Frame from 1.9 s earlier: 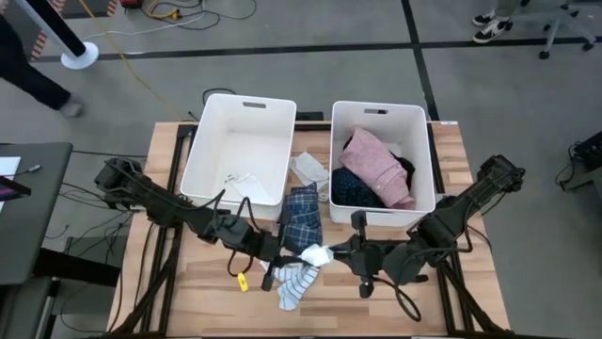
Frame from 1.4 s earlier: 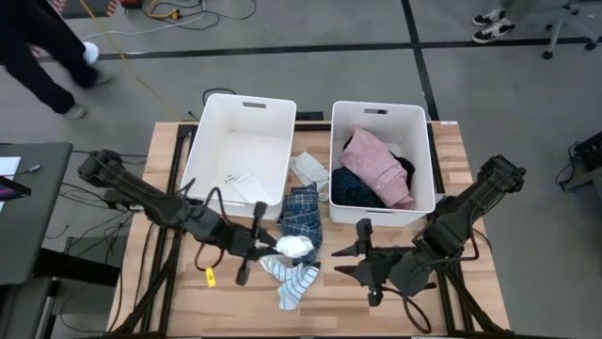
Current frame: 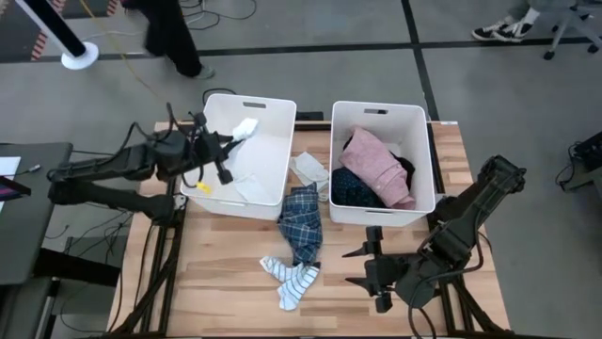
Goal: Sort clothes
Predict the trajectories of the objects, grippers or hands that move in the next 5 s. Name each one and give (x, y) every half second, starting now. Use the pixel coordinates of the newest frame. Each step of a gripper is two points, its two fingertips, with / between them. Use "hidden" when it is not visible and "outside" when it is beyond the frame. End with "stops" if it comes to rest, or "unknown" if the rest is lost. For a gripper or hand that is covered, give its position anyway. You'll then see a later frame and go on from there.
white sock: (243, 134) (248, 138) (253, 143) (258, 148) (259, 151) (260, 154) stops
robot's left gripper: (246, 137)/(246, 137) (254, 129)/(254, 129) (256, 135)/(256, 135) (256, 148)/(256, 150) (252, 138)/(256, 148) (237, 128)/(242, 140) (218, 147)/(221, 160) (215, 168)/(215, 182) (217, 182)/(213, 196) (226, 204)/(219, 219) (241, 231)/(233, 246)
robot's right gripper: (345, 281)/(343, 258) (345, 278)/(344, 256) (349, 286)/(347, 264) (348, 287)/(347, 265) (348, 287)/(346, 265) (348, 287)/(346, 265) (346, 288)/(345, 266) (343, 294)/(340, 271) (322, 316)/(315, 294) (311, 315)/(303, 296) (305, 316)/(297, 298)

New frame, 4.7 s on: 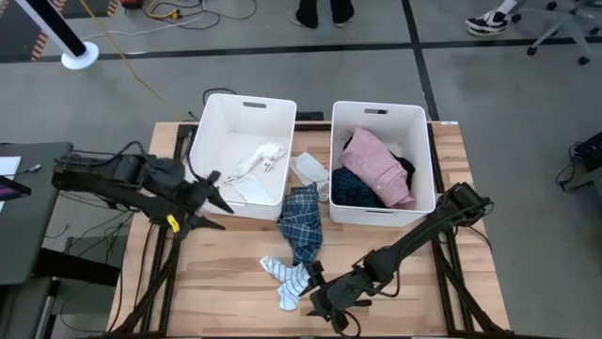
striped sock: (297, 285) (297, 285) (296, 286) (294, 298) (292, 309) (292, 306) (293, 297) (293, 282) (281, 266) (271, 241) (266, 224)
robot's left gripper: (234, 214)/(226, 229) (242, 241)/(233, 256) (235, 254)/(226, 269) (233, 256)/(223, 272) (234, 255)/(225, 270) (234, 255)/(225, 270) (235, 253)/(226, 269) (238, 248)/(229, 264) (245, 231)/(240, 247) (251, 224)/(248, 237) (261, 214)/(262, 224)
robot's right gripper: (308, 317)/(300, 298) (302, 309)/(295, 291) (300, 296)/(296, 279) (302, 296)/(302, 295) (296, 309)/(295, 308) (293, 308)/(293, 307) (294, 297)/(293, 296) (292, 283)/(292, 282) (284, 264)/(284, 263) (272, 224)/(272, 223) (268, 218)/(267, 217)

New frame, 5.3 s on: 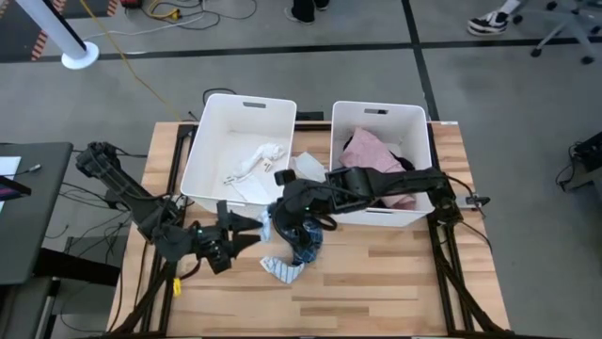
striped sock: (268, 223) (267, 218) (266, 222) (250, 203) (245, 188) (244, 180) (244, 173) (246, 170) (251, 180) (256, 189) (259, 195)
robot's left gripper: (264, 225)/(264, 236) (270, 224)/(270, 233) (270, 227)/(270, 228) (256, 206)/(256, 206) (245, 168)/(245, 168) (249, 152)/(249, 152) (246, 153)/(246, 153) (252, 159)/(252, 159) (261, 172)/(262, 175) (261, 165)/(262, 177) (243, 152)/(244, 167)
robot's right gripper: (268, 217)/(268, 216) (267, 217)/(267, 216) (269, 226)/(269, 225) (286, 236)/(283, 223) (306, 264)/(302, 243) (322, 293)/(318, 273) (330, 308)/(325, 288) (333, 315)/(329, 294) (331, 314)/(327, 293) (330, 313)/(326, 293) (327, 309)/(323, 289)

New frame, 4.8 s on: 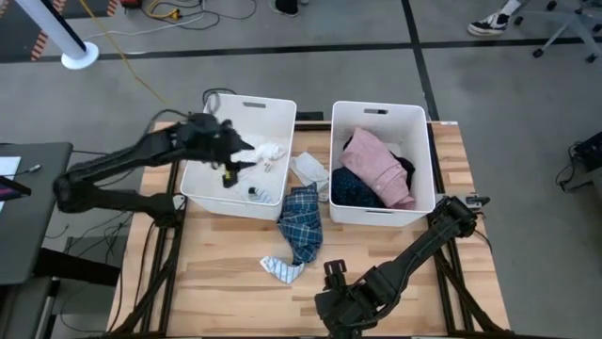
blue plaid shorts: (301, 222) (301, 222) (301, 222) (301, 222) (301, 222) (301, 222) (303, 221) (304, 223) (304, 226) (304, 230) (300, 237)
robot's left gripper: (255, 150)/(257, 165) (227, 176)/(222, 193) (239, 221)/(231, 236) (262, 247)/(253, 262) (287, 242)/(282, 253) (305, 232)/(296, 247) (311, 224)/(299, 240) (309, 228)/(297, 244) (300, 238)/(299, 239) (305, 244)/(303, 246) (300, 250)/(298, 252)
robot's right gripper: (329, 312)/(324, 291) (327, 307)/(323, 287) (326, 303)/(323, 283) (327, 301)/(324, 281) (332, 308)/(329, 287) (335, 313)/(334, 293) (340, 319)/(340, 298) (339, 318)/(340, 297) (337, 315)/(338, 294) (337, 307)/(339, 286) (331, 298)/(333, 278)

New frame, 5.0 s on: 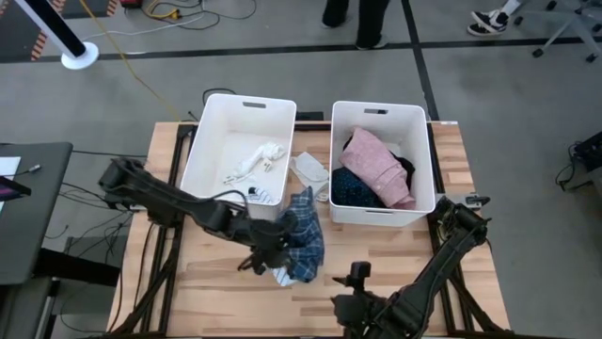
blue plaid shorts: (300, 237) (279, 260) (275, 266) (269, 276) (263, 279) (259, 280) (261, 272) (280, 252) (286, 230) (321, 214) (356, 185)
robot's left gripper: (300, 250)/(298, 252) (279, 271)/(277, 273) (275, 277)/(272, 280) (269, 286)/(266, 288) (266, 291)/(263, 293) (268, 291)/(262, 296) (271, 275)/(261, 286) (256, 256)/(246, 272) (250, 256)/(241, 272) (240, 267)/(230, 281) (241, 267)/(231, 282)
robot's right gripper: (331, 298)/(333, 278) (321, 276)/(327, 259) (299, 278)/(300, 261) (290, 279)/(290, 260) (276, 277)/(275, 249) (271, 272)/(270, 257) (275, 264)/(275, 262) (292, 242)/(293, 240) (307, 215)/(308, 213) (326, 189)/(327, 186) (371, 161)/(372, 158)

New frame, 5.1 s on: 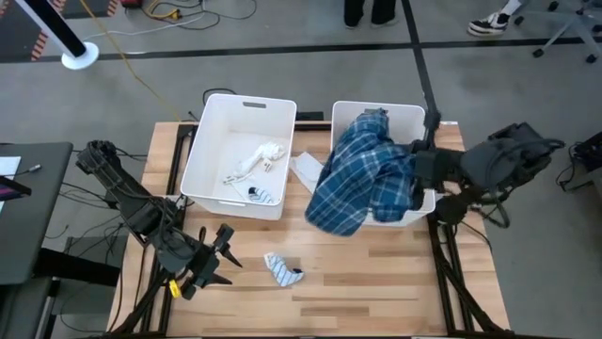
blue plaid shorts: (363, 174) (390, 177) (398, 158) (383, 165) (365, 179) (357, 182) (354, 181) (354, 179) (354, 179) (355, 182) (358, 185)
robot's left gripper: (242, 268)/(232, 283) (244, 270)/(234, 285) (249, 272)/(239, 287) (253, 269)/(244, 284) (253, 269)/(244, 284) (253, 270)/(244, 284) (251, 270)/(242, 285) (255, 274)/(246, 288) (252, 270)/(243, 285) stops
robot's right gripper: (377, 153)/(378, 151) (400, 155)/(401, 153) (409, 144)/(410, 142) (397, 151)/(398, 150) (373, 172)/(374, 170) (361, 179)/(362, 177) (361, 182)/(361, 180) (357, 186)/(359, 180) (356, 176)/(361, 163) (365, 188)/(369, 175) (375, 191)/(378, 177)

